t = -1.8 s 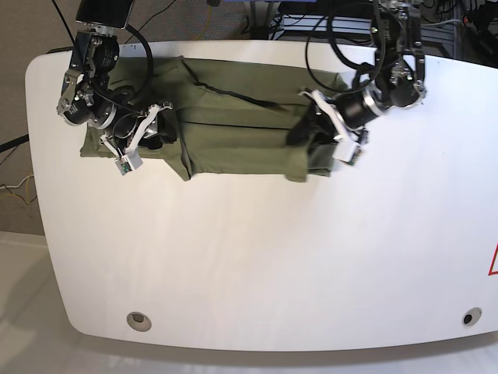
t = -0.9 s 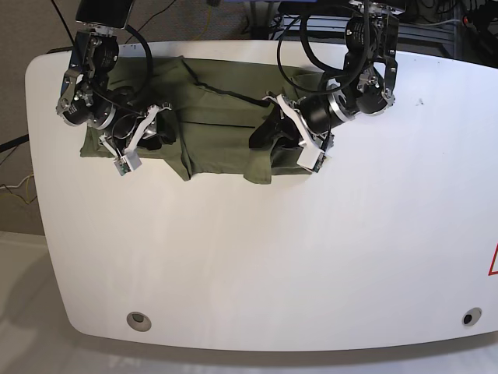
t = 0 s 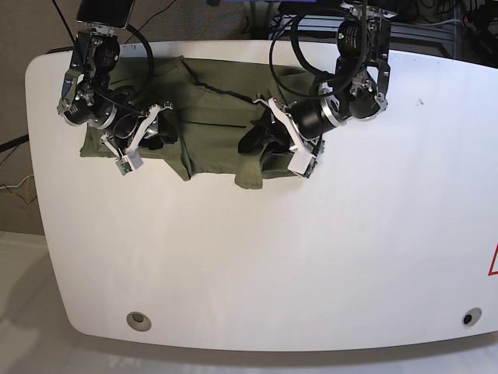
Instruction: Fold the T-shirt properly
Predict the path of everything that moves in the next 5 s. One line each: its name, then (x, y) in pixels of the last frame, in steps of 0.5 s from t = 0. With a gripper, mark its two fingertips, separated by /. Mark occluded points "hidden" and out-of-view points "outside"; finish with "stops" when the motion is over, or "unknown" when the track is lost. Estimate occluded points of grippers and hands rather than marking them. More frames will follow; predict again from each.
robot's left gripper: (246, 154)/(244, 153) (241, 148)/(234, 142) (246, 153)/(226, 139) (257, 166)/(235, 152) (261, 169)/(239, 155) (283, 152)/(261, 136) (310, 147)/(289, 133) (315, 154)/(294, 140) stops
robot's right gripper: (174, 141)/(162, 147) (174, 143)/(162, 148) (174, 142)/(162, 147) (174, 142)/(162, 147) (174, 141)/(162, 146) (124, 142)/(112, 145) (104, 128)/(92, 129) (120, 129)/(108, 130) (120, 144)/(96, 148) (113, 150)/(89, 148) (115, 152)/(97, 147)

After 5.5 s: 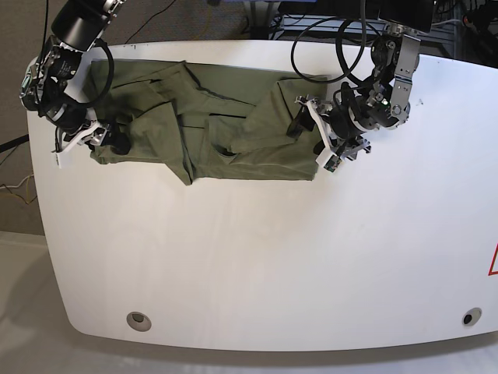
olive green T-shirt: (207, 121) (208, 120) (209, 120) (214, 119) (222, 121) (229, 126) (242, 127) (260, 128) (271, 129) (280, 129) (289, 128)
robot's left gripper: (314, 152)/(291, 138) (315, 151)/(293, 137) (315, 154)/(293, 140) (315, 155)/(292, 140) (314, 154)/(291, 139) (314, 153)/(292, 138) (315, 151)/(292, 135) (319, 149)/(296, 134) (319, 149)/(296, 134) (317, 152)/(294, 136) (327, 153)/(304, 139)
robot's right gripper: (124, 151)/(105, 146) (119, 143)/(99, 136) (132, 144)/(116, 139) (135, 138)/(129, 136) (137, 146)/(135, 145) (155, 156)/(152, 157) (181, 154)/(180, 155) (225, 154)/(224, 155) (261, 160)/(259, 161) (271, 157)/(269, 158) (292, 157)/(291, 158)

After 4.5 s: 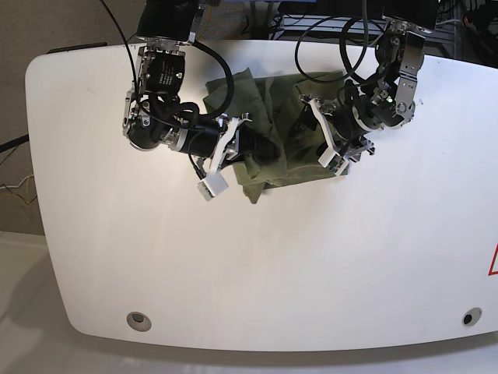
olive green T-shirt: (281, 129) (289, 128) (291, 128) (291, 128) (293, 128) (302, 128) (310, 128) stops
robot's left gripper: (316, 152)/(294, 137) (328, 151)/(305, 138) (374, 142)/(347, 132) (374, 141)/(347, 131) (406, 144)/(378, 137) (404, 144)/(379, 137) (415, 147)/(391, 141) (415, 147)/(391, 140) (420, 144)/(395, 138) (418, 144)/(393, 138) (390, 142)/(366, 134)
robot's right gripper: (272, 157)/(270, 158) (294, 157)/(292, 158) (297, 158)/(296, 160) (293, 159)/(292, 161) (296, 161)/(294, 162) (327, 158)/(326, 159) (324, 160)/(323, 161) (337, 146)/(330, 150) (335, 146)/(324, 154) (329, 173)/(319, 180) (288, 186)/(279, 192)

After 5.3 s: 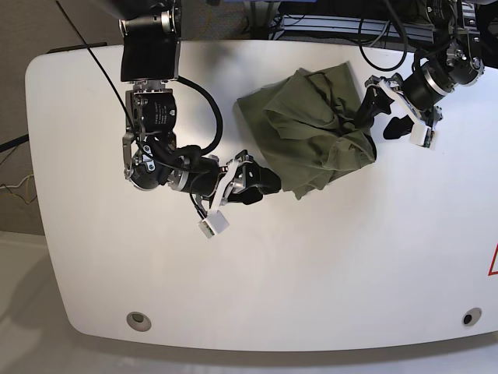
robot's left gripper: (384, 139)/(359, 130) (362, 137)/(338, 126) (349, 133)/(324, 121) (332, 133)/(308, 121) (344, 133)/(324, 125) (345, 140)/(323, 133) (357, 149)/(331, 139) (348, 140)/(335, 134) (345, 134)/(345, 134) (356, 135)/(332, 126) (331, 123)/(326, 121)
robot's right gripper: (276, 189)/(262, 196) (262, 188)/(244, 197) (225, 175)/(208, 184) (241, 188)/(238, 190) (273, 167)/(253, 184) (273, 167)/(257, 182) (276, 190)/(254, 209) (282, 202)/(278, 206) (283, 184)/(277, 189) (270, 178)/(263, 185) (250, 159)/(250, 160)

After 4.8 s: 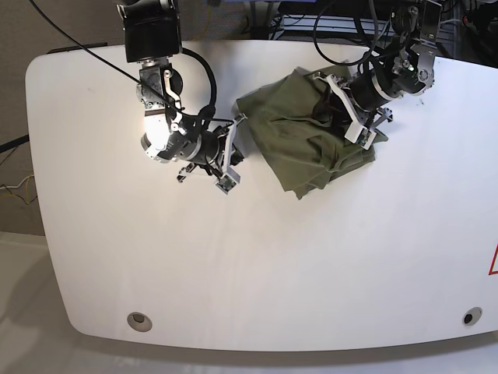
olive green T-shirt: (310, 129) (320, 138) (321, 146) (321, 151) (318, 154) (322, 155) (340, 154) (358, 153) (365, 153) stops
robot's left gripper: (330, 126)/(316, 120) (341, 128)/(338, 127) (343, 142)/(341, 142) (338, 151)/(335, 150) (333, 164)/(331, 163) (360, 170)/(358, 170) (399, 168)/(396, 167) (386, 159)/(384, 159) (372, 157)/(370, 156) (391, 154)/(371, 152) (400, 164)/(379, 162)
robot's right gripper: (243, 163)/(242, 163) (283, 162)/(282, 162) (290, 157)/(290, 157) (277, 148)/(276, 149) (264, 158)/(264, 159) (249, 179)/(248, 180) (266, 151)/(265, 151) (268, 151)/(267, 152) (268, 151)/(267, 151) (268, 151)/(267, 151) (275, 149)/(274, 149)

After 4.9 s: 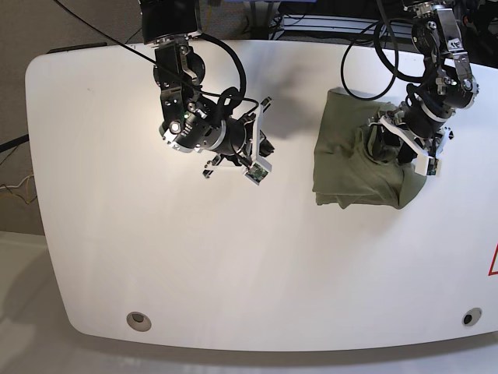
olive green T-shirt: (366, 153) (366, 153) (366, 153) (366, 153) (366, 153) (366, 154) (363, 159) (359, 169) (347, 174) (332, 175) (333, 175)
robot's left gripper: (399, 161)/(378, 158) (405, 166)/(384, 163) (441, 154)/(420, 154) (457, 132)/(437, 134) (441, 119)/(421, 120) (408, 127)/(386, 124) (401, 126)/(379, 122) (389, 133)/(368, 130) (377, 135)/(356, 133) (355, 136)/(334, 132) (359, 135)/(338, 130)
robot's right gripper: (269, 150)/(268, 151) (299, 136)/(298, 137) (310, 132)/(310, 133) (322, 140)/(322, 141) (330, 144)/(329, 145) (331, 153)/(330, 154) (333, 154)/(333, 155) (333, 154)/(333, 155) (338, 158)/(337, 158) (333, 172)/(332, 172) (311, 189)/(311, 190)

